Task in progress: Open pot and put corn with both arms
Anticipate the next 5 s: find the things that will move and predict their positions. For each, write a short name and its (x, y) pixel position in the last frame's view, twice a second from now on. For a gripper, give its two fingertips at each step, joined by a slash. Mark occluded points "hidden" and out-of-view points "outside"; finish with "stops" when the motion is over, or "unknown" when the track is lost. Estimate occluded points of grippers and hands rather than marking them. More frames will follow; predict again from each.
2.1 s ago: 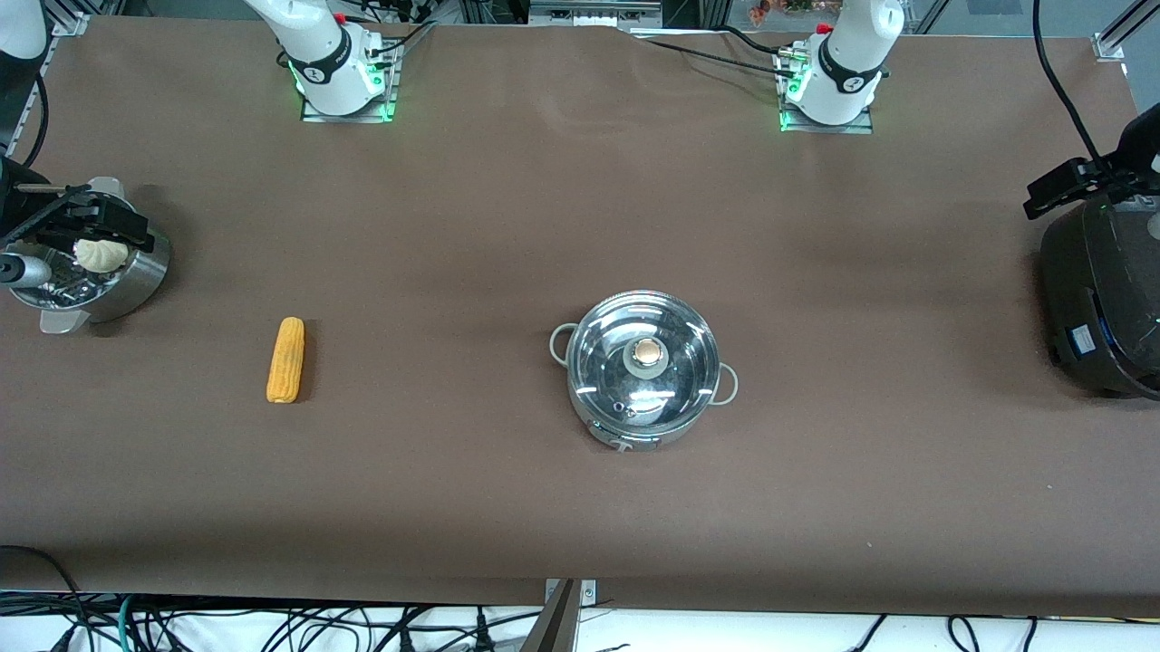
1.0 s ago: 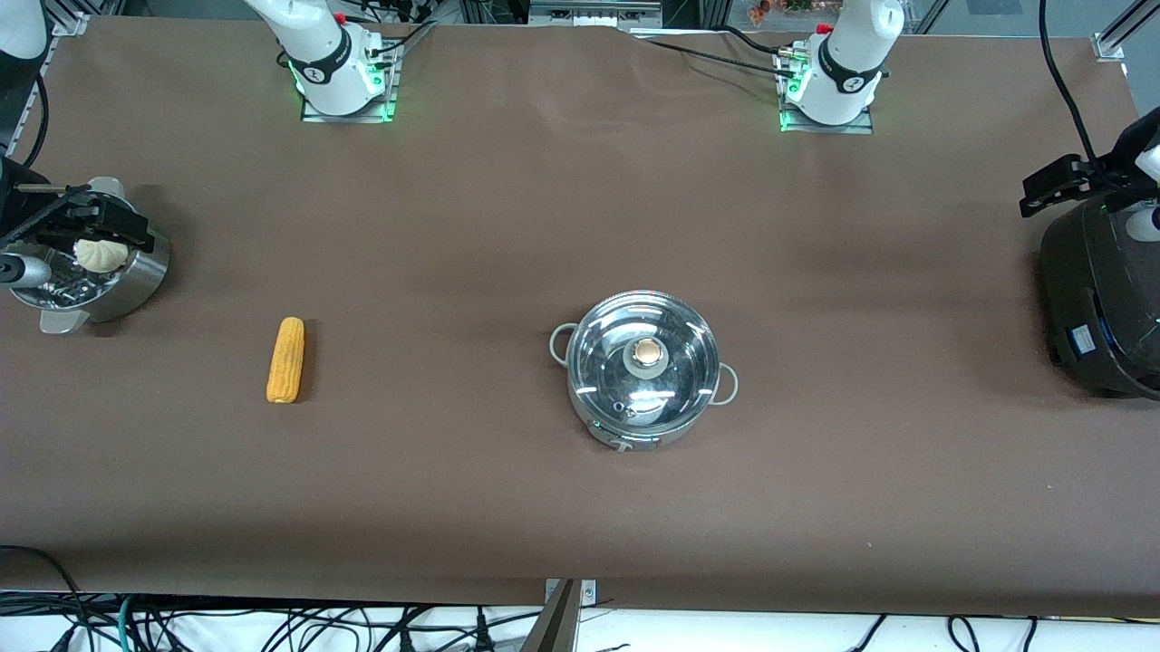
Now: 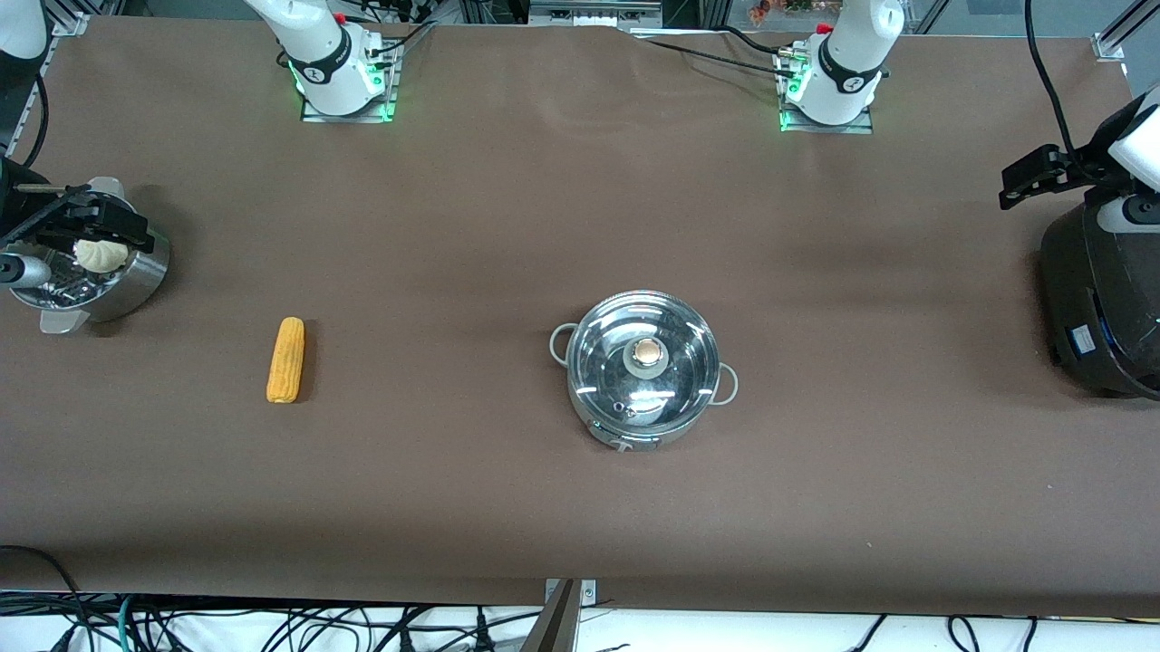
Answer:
robot's left gripper: (1004, 201)/(1084, 201) (1000, 201)/(1078, 201) (1001, 201)/(1079, 201) (999, 204)/(1077, 205) (968, 211)/(1044, 215) (894, 227)/(961, 238) (762, 256)/(825, 263) (658, 279)/(718, 282) (619, 312)/(679, 314) (620, 339)/(677, 342) (621, 345)/(676, 348)
robot's right gripper: (75, 247)/(148, 247) (77, 251)/(149, 251) (104, 282)/(172, 282) (142, 332)/(204, 331) (199, 364)/(254, 364) (239, 365)/(290, 364) (260, 355)/(308, 354) (263, 353)/(310, 353) (255, 356)/(302, 357) (259, 361)/(305, 362) (273, 364)/(298, 363)

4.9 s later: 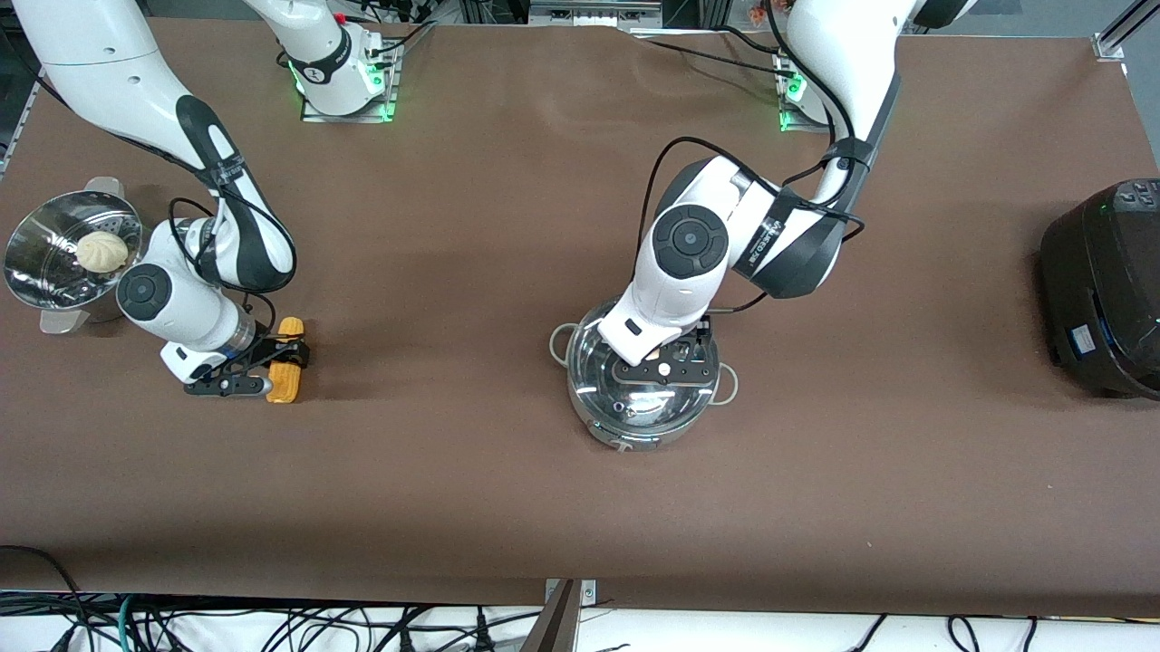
yellow corn cob: (285, 360) (283, 362) (264, 366) (219, 340) (187, 316) (234, 313) (283, 314) (368, 316) (500, 336) (584, 356) (629, 368)
glass pot lid with knob: (643, 360) (643, 360) (643, 360) (643, 360) (645, 360) (658, 360) (701, 360) (803, 353) (873, 330) (894, 347) (878, 369)
robot's left gripper: (621, 343)/(678, 345) (623, 348)/(671, 350) (625, 348)/(668, 351) (631, 351)/(665, 353) (631, 353)/(661, 354) (636, 351)/(666, 353) (673, 339)/(706, 340) (798, 344)/(831, 346) (871, 322)/(902, 325) (896, 339)/(924, 345) (879, 365)/(906, 371)
robot's right gripper: (268, 363)/(302, 363) (273, 366)/(296, 365) (260, 370)/(278, 368) (226, 367)/(246, 364) (184, 323)/(208, 318) (222, 323)/(245, 318) (265, 318)/(289, 313) (363, 322)/(386, 320) (493, 341)/(516, 340) (584, 364)/(605, 362) (626, 378)/(646, 376)

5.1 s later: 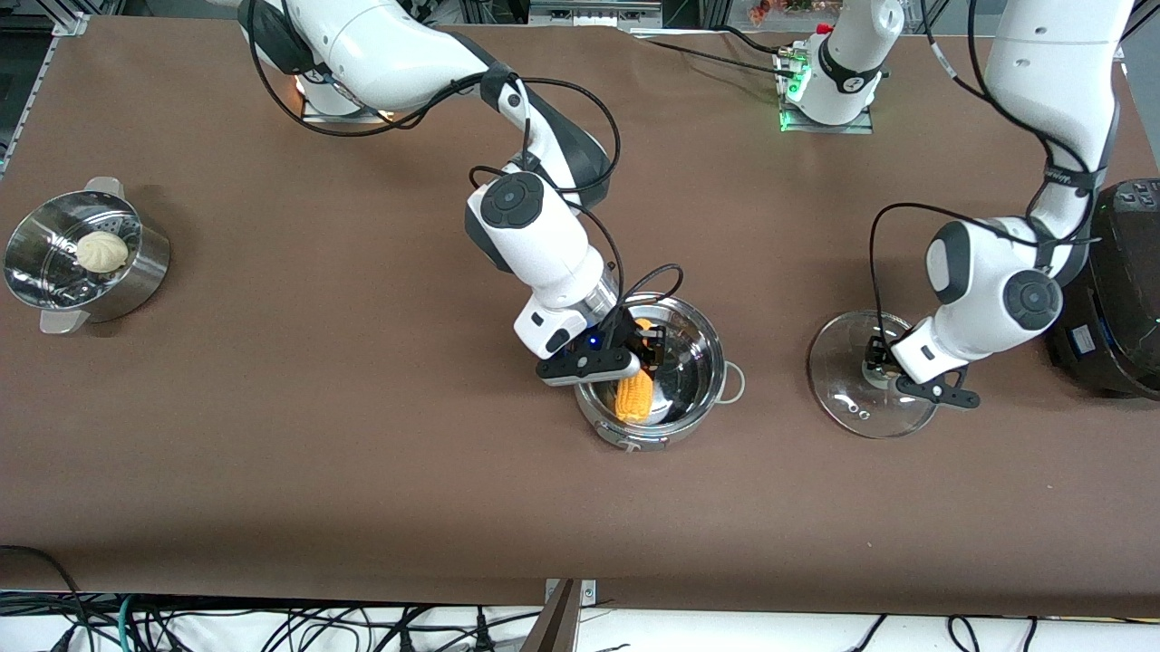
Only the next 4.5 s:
yellow corn cob: (636, 369) (652, 375) (651, 375) (654, 372) stops
robot's left gripper: (872, 365)/(899, 371) (865, 366)/(896, 374) (865, 357)/(915, 368) (904, 315)/(961, 327) (979, 269)/(1042, 279) (1037, 216)/(1115, 218) (1055, 202)/(1135, 197) (1047, 198)/(1124, 192) (1041, 193)/(1118, 187) (1030, 186)/(1106, 182)
robot's right gripper: (630, 378)/(650, 376) (647, 383)/(667, 381) (647, 384)/(664, 382) (645, 379)/(671, 376) (634, 372)/(685, 366) (558, 362)/(616, 359) (374, 349)/(439, 343) (168, 329)/(238, 336) (59, 279)/(130, 296) (59, 210)/(129, 222)

